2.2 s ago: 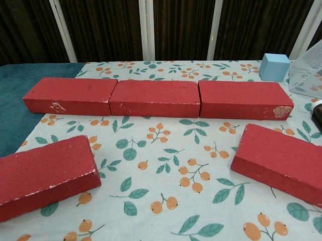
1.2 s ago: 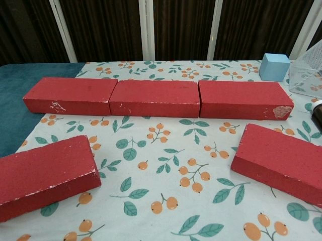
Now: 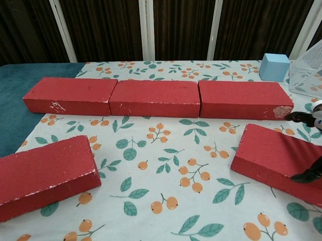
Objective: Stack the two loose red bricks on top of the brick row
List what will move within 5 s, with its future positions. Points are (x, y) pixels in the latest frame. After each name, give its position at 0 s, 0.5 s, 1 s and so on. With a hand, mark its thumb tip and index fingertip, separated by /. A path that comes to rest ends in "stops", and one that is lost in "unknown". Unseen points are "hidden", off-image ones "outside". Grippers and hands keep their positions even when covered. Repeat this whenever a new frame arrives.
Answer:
red brick: (292, 164) (293, 163) (293, 162) (292, 144) (291, 115) (245, 52) (211, 56) (202, 71) (201, 79) (199, 81) (198, 82)
right robot hand: (291, 178)/(284, 118) (284, 180)/(280, 124) (286, 185)/(281, 129) (287, 168)/(281, 113) (285, 138)/(279, 84) (235, 74)/(218, 27) (205, 74)/(191, 33) (197, 87)/(184, 51) (195, 94)/(183, 60) (194, 96)/(182, 63) (193, 96)/(181, 64)

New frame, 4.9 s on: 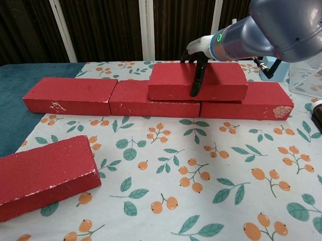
right robot hand: (193, 96)/(181, 63) (193, 98)/(182, 66) (193, 99)/(182, 67) (193, 99)/(182, 67) (194, 99)/(182, 67) (194, 99)/(183, 66) (195, 99)/(183, 66) (196, 97)/(183, 64) (196, 91)/(183, 58) (217, 78)/(201, 38) (287, 68)/(267, 9)

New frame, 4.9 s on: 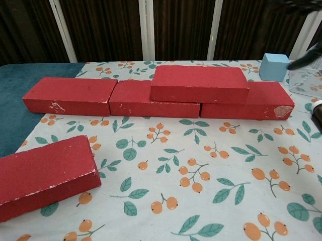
red brick: (33, 178) (33, 178) (33, 178) (33, 178) (33, 178) (33, 178) (33, 178) (32, 177) (30, 168) (30, 128) (48, 81)
left robot hand: outside outside outside (0, 153)/(21, 95) (3, 188)/(39, 127) (5, 205)/(40, 142) (9, 208)/(43, 145) (12, 208)/(45, 145) (14, 195)/(44, 137) (17, 150)/(42, 97) (35, 93)/(61, 53)

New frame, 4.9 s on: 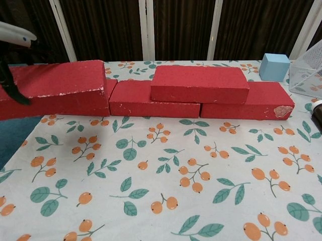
red brick: (43, 90) (64, 44) (99, 58) (99, 64) (98, 70) (99, 75) (102, 77) (105, 79) (108, 81) stops
left robot hand: (30, 103)/(55, 60) (58, 52)/(81, 24) (92, 65)/(117, 39) (91, 70)/(116, 44) (90, 76)/(115, 50) (90, 81)/(118, 56) (93, 83)/(121, 58) (96, 85)/(125, 60) (99, 87)/(128, 63) (99, 88)/(128, 64) (100, 90)/(128, 65)

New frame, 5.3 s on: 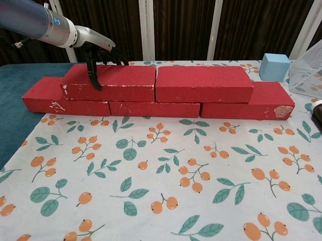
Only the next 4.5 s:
left robot hand: (100, 90)/(128, 66) (104, 90)/(130, 65) (106, 90)/(132, 65) (106, 90)/(133, 65) (106, 90)/(133, 65) (106, 91)/(133, 65) (106, 88)/(134, 63) (105, 79)/(133, 53) (89, 66)/(115, 36) (59, 56)/(82, 23)

